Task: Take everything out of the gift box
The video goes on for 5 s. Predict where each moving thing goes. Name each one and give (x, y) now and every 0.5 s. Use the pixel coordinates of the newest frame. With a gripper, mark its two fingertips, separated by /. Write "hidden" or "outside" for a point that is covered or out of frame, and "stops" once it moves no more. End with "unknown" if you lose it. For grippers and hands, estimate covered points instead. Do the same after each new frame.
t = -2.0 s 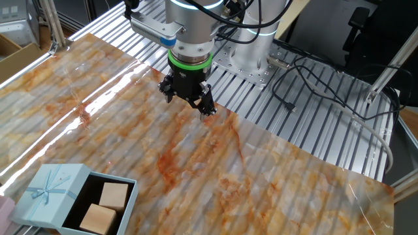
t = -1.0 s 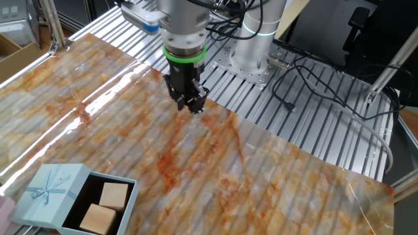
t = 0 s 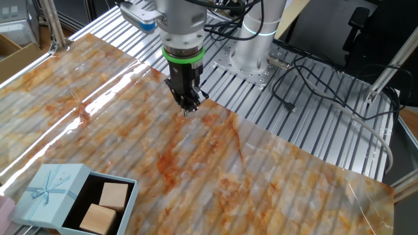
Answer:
gripper: (188, 116)/(188, 116) (187, 120)/(187, 120) (185, 125)/(185, 125) (177, 136)/(177, 136) (169, 145)/(169, 145) (160, 150)/(160, 150) (149, 159)/(149, 159) (140, 164)/(140, 164) stops

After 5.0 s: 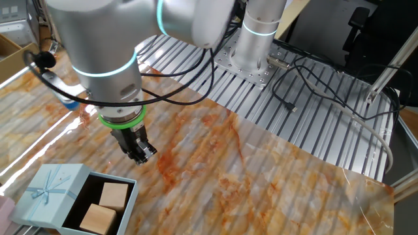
gripper: (141, 164)/(141, 164) (141, 163)/(141, 163) (138, 170)/(138, 170) (132, 178)/(132, 178) (131, 187)/(125, 183) (133, 194)/(111, 185) (131, 199)/(101, 189) (125, 202)/(95, 192) stops

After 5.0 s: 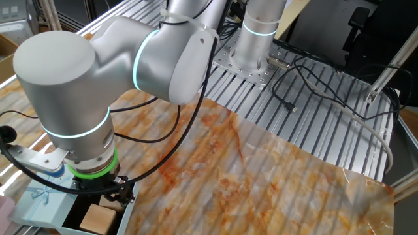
pale wooden cube: (114, 197) (114, 197) (114, 197) (115, 197) (116, 197) (114, 196) (113, 197) (112, 196) (115, 192) (124, 189) (139, 192)
gripper: (124, 204)/(94, 195) (125, 204)/(95, 195) (125, 205)/(96, 196) (127, 203)/(98, 195) (128, 203)/(99, 194) (125, 203)/(103, 197) (124, 204)/(103, 197) (123, 200)/(102, 193) (126, 195)/(105, 187) (133, 191)/(112, 180) (149, 193)/(129, 181)

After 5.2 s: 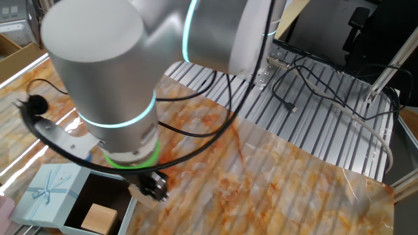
pale wooden cube: (145, 193) (151, 201) (158, 212) (160, 218) stops
gripper: (159, 200)/(140, 186) (170, 213)/(152, 199) (171, 220)/(153, 207) (169, 225)/(151, 213) (168, 227)/(151, 213) (170, 227)/(151, 210) (176, 229)/(146, 203) (170, 221)/(143, 201) (151, 221)/(123, 203) (131, 222)/(104, 208) (114, 221)/(90, 212)

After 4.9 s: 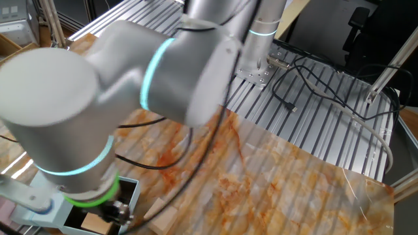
tan wooden cube: (100, 220) (100, 220) (100, 220) (100, 220) (100, 220) (100, 220) (99, 219) (98, 217) (107, 204) (120, 202) (149, 194)
gripper: (118, 221)/(94, 211) (116, 222)/(85, 210) (116, 223)/(85, 212) (116, 224)/(86, 213) (117, 227)/(87, 215) (115, 226)/(90, 218) (113, 225)/(91, 217) (112, 220)/(89, 212) (121, 206)/(98, 197) (134, 205)/(111, 194) (161, 198)/(140, 184)

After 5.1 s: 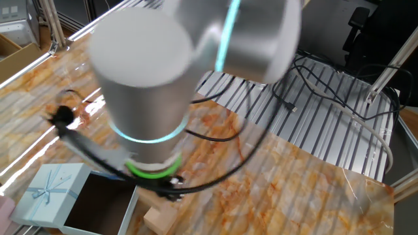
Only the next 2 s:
tan wooden cube: (155, 192) (170, 179) (174, 177) (177, 177) (176, 182)
gripper: (166, 197)/(145, 184) (183, 184)/(163, 171) (187, 180)/(169, 168) (188, 182)/(171, 170) (187, 188)/(170, 176)

